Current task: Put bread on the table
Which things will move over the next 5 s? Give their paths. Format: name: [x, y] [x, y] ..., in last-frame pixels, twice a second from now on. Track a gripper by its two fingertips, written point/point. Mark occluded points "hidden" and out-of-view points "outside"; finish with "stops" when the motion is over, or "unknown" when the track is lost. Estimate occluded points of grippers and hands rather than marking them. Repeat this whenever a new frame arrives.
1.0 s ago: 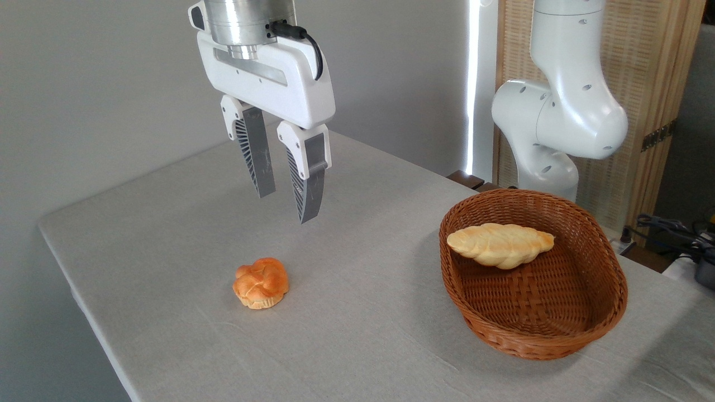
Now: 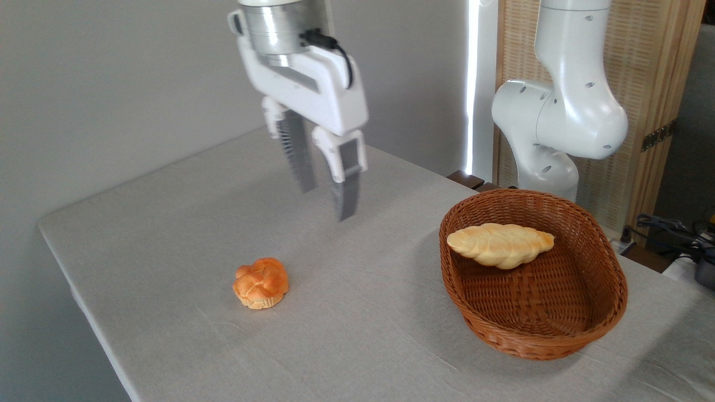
long braided bread: [500, 245] [500, 245] [500, 245] [500, 245] [500, 245] [503, 246] [508, 246] [421, 239] [310, 230] [259, 248] [298, 308]
robot gripper: [309, 190]/[347, 218] [432, 201]/[455, 239] [470, 216]/[489, 256] [478, 235]/[495, 268] [482, 246]/[498, 273] [487, 245]/[500, 268] [494, 240]/[503, 258] [407, 231]/[418, 248] [297, 221]/[310, 239] [231, 214]/[248, 236] [231, 214]/[255, 243]

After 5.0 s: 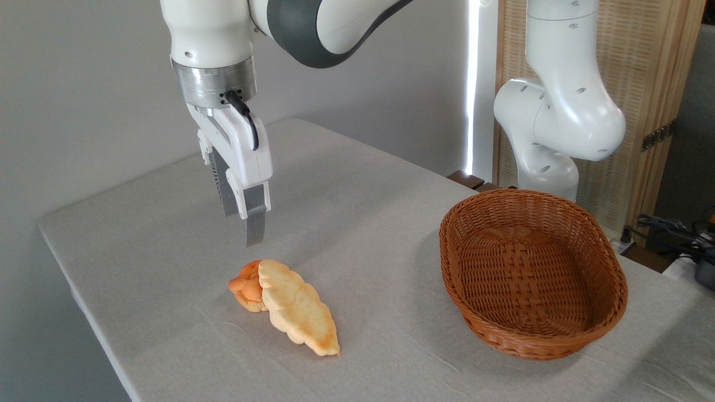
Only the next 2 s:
robot gripper: [231, 214]/[255, 243] [253, 188]/[287, 219] [265, 174]/[305, 205] [262, 180]/[301, 207] [260, 185]/[297, 208]

